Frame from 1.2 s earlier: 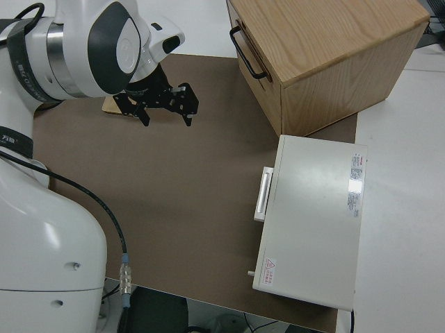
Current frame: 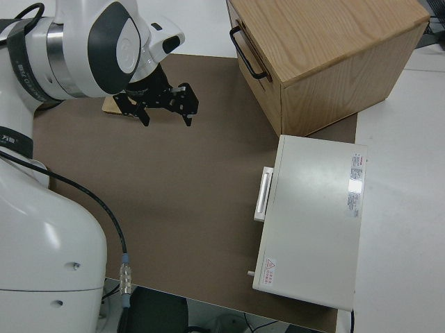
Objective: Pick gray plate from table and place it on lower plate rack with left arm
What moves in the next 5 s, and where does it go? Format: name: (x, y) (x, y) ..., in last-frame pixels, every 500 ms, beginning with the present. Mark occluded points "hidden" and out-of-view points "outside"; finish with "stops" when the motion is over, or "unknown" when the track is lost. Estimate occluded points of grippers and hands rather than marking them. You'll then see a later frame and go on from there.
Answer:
gray plate: (28, 179) (28, 179) (28, 179) (28, 179) (28, 179) (28, 179) (29, 178) (31, 175) (27, 164) (20, 154) hidden

